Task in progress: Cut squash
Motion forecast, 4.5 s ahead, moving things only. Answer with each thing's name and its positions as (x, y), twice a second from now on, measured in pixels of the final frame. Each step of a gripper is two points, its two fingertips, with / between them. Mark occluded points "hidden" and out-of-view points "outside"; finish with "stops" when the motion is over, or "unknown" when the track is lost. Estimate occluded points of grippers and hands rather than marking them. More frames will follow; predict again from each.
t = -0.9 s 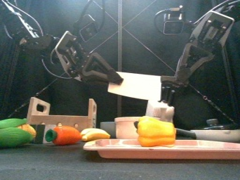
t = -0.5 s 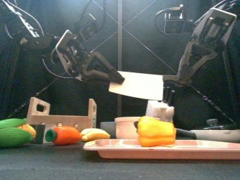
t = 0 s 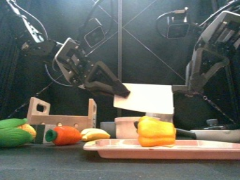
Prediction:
white toy cleaver with gray handle: (148, 97) (149, 103) (150, 106) (151, 108) (151, 110) (151, 114) (152, 115) (151, 118) (149, 121) (149, 123)
yellow toy bell pepper: (156, 132) (156, 132) (156, 132) (156, 133) (156, 133) (155, 133) (155, 134) (156, 135) (157, 136) (159, 138)
left gripper: (129, 94)/(126, 94) (130, 100)/(127, 100) (131, 103)/(127, 103) (131, 104)/(127, 103) (130, 106)/(127, 106) (130, 109)/(127, 109) (132, 110)/(128, 109) (131, 115)/(127, 114) (129, 120)/(126, 119) (128, 125)/(125, 123)
right gripper: (194, 93)/(189, 91) (196, 100)/(190, 97) (197, 102)/(191, 100) (197, 106)/(191, 104) (197, 107)/(192, 106) (198, 114)/(193, 112) (199, 115)/(194, 113) (198, 115)/(192, 113) (196, 116)/(191, 114) (195, 116)/(190, 114)

